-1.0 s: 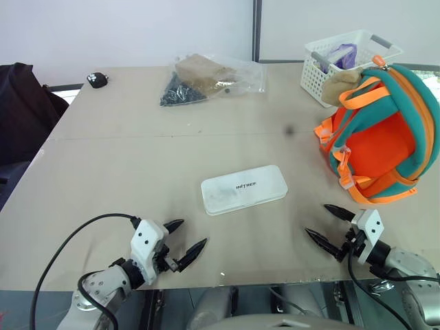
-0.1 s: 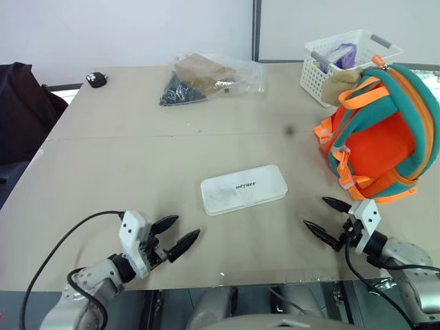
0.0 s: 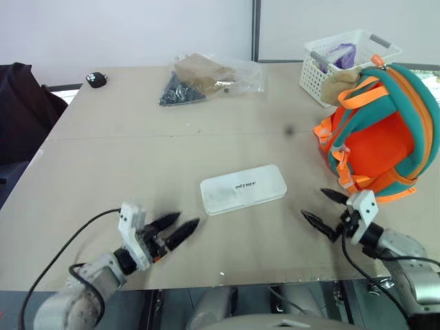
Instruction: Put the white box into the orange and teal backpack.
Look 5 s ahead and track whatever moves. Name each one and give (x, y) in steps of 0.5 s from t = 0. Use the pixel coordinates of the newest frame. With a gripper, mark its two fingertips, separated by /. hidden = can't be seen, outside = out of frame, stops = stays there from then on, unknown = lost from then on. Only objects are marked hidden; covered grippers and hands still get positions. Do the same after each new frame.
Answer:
white plastic box: (244, 190) (244, 190) (229, 186) (226, 180) (222, 174) (219, 152) (216, 130) (219, 117) hidden hidden hidden
orange and teal backpack: (382, 133) (382, 133) (382, 133) (382, 133) (382, 133) (356, 130) (331, 128) (313, 126) (311, 125) (301, 124) (305, 124)
beige plush zipper charm: (340, 87) (340, 87) (340, 87) (340, 87) (340, 87) (313, 100) (285, 113) (263, 124) (258, 124) (250, 120) (256, 121)
left gripper: (181, 212)/(200, 219) (208, 197)/(213, 194) (223, 189)/(228, 184) (217, 184)/(222, 179) (211, 179)/(216, 174) (209, 161)/(214, 156) (208, 143)/(211, 138) (210, 131)/(214, 129) (268, 129)/(269, 136) (232, 102)/(252, 129) (240, 126)/(258, 148)
right gripper: (300, 210)/(320, 189) (289, 171)/(312, 148) (270, 181)/(291, 161) (295, 167)/(325, 154) (316, 154)/(352, 151) (303, 149)/(328, 145) (290, 143)/(304, 140) (280, 138)/(285, 135) (278, 133)/(283, 130) (272, 133)/(276, 130) (274, 135)/(278, 132)

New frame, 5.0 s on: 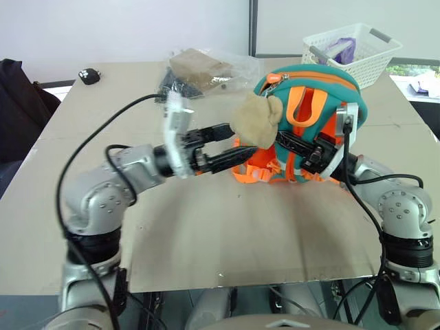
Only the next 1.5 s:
beige plush zipper charm: (256, 121) (243, 138) (230, 154) (223, 165)
left gripper: (240, 126)/(258, 148) (234, 142)/(248, 159) (227, 157)/(238, 171) (219, 164)/(232, 183)

